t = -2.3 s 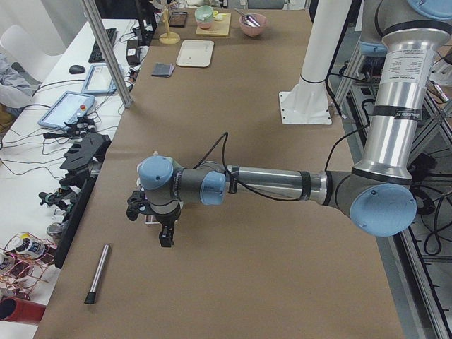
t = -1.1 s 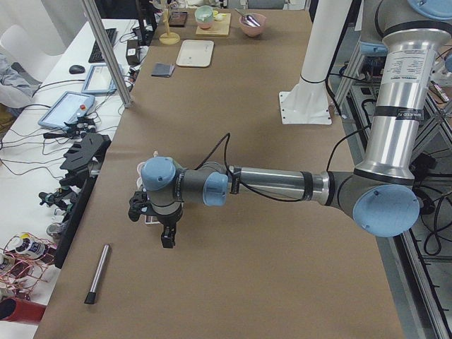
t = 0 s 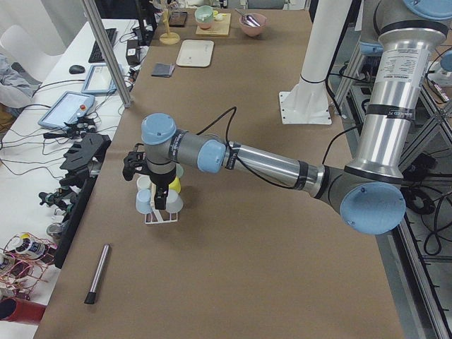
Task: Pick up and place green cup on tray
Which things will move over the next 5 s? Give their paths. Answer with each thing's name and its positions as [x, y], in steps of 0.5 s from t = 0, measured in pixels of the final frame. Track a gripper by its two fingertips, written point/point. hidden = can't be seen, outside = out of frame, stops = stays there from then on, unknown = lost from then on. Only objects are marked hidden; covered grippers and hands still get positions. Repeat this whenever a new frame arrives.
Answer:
robot's left gripper: [163, 206]/[168, 183] [172, 183]/[180, 164] [183, 159]/[195, 145] [180, 145]/[199, 142] [184, 131]/[202, 140] [184, 134]/[198, 148] [187, 145]/[199, 160] [190, 156]/[201, 170] [187, 153]/[194, 167] [183, 151]/[189, 165] [179, 156]/[186, 171]
robot's right gripper: [224, 7]/[226, 0] [223, 9]/[225, 3] [218, 14]/[218, 9] [214, 19]/[213, 13] [213, 27]/[212, 21] [212, 35]/[210, 29] [208, 39]/[206, 33] [207, 42]/[205, 36] stops

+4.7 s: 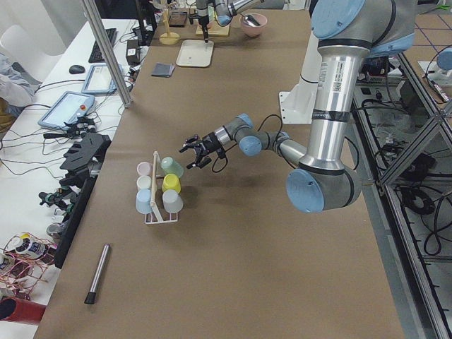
pale green cup: [172, 167] [172, 167] [172, 167] [172, 167] [172, 167] [172, 167] [172, 167] [169, 163] [168, 158] [169, 150] [171, 142]
cream rectangular tray: [195, 53] [195, 53] [195, 53] [199, 55] [197, 53] [195, 47] [192, 42] [191, 63] [193, 81] [198, 90] [204, 100]
robot's left gripper: [181, 152]/[187, 167] [178, 158]/[185, 174] [177, 162]/[183, 177] [173, 161]/[178, 176] [171, 161]/[176, 176] [170, 162]/[175, 177] [169, 164]/[174, 178] [167, 164]/[172, 177] [163, 159]/[167, 172] [165, 154]/[168, 167] [168, 145]/[171, 159]
robot's right gripper: [208, 42]/[207, 39] [208, 42]/[207, 39] [208, 42]/[208, 41] [206, 41]/[206, 41] [202, 40]/[202, 39] [203, 31]/[203, 31] [200, 28]/[200, 28] [201, 50]/[201, 49] [209, 72]/[209, 72] [216, 85]/[216, 84] [219, 88]/[219, 88]

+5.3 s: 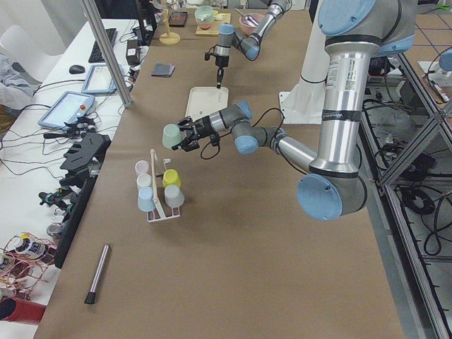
pale green cup: [172, 136] [178, 136] [185, 135] [192, 131] [200, 123] [207, 115] [214, 106] [212, 103] [209, 101] stops
robot's left gripper: [170, 132]/[173, 146] [174, 127]/[179, 143] [180, 125]/[189, 136] [185, 130]/[196, 130] [191, 126]/[201, 121] [200, 108]/[208, 102] [207, 102]/[215, 95] [206, 96]/[213, 90] [200, 97]/[207, 91] [197, 98]/[204, 93] [196, 98]/[203, 92]
robot's right gripper: [220, 88]/[220, 88] [220, 88]/[220, 88] [220, 87]/[220, 87] [221, 87]/[221, 87] [220, 87]/[221, 85] [216, 80]/[218, 77] [216, 58]/[219, 55] [216, 36]/[218, 33] [222, 19]/[220, 13] [227, 8]/[222, 1] [230, 8]/[227, 2]

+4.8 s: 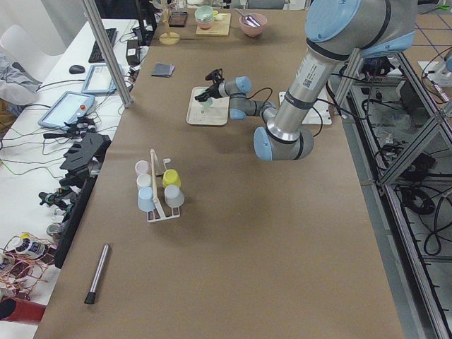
robot's left gripper: [197, 98]/[203, 93] [196, 98]/[204, 92] [196, 98]/[204, 92] [196, 98]/[204, 92] [197, 98]/[204, 92] [197, 98]/[205, 92] [197, 98]/[205, 92] [197, 98]/[205, 92] [197, 99]/[205, 92] [197, 94]/[206, 86] [187, 82]/[197, 74]

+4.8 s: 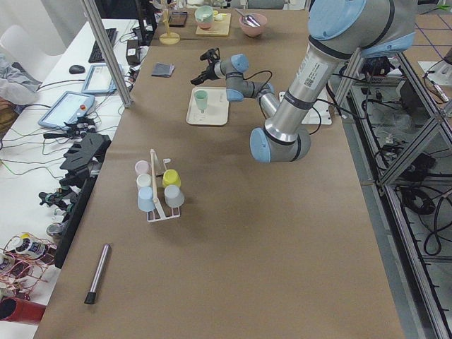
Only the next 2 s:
robot's left gripper: [193, 84]/[203, 76] [171, 97]/[182, 86] [142, 131]/[154, 114] [139, 172]/[153, 151] [143, 206]/[155, 183]

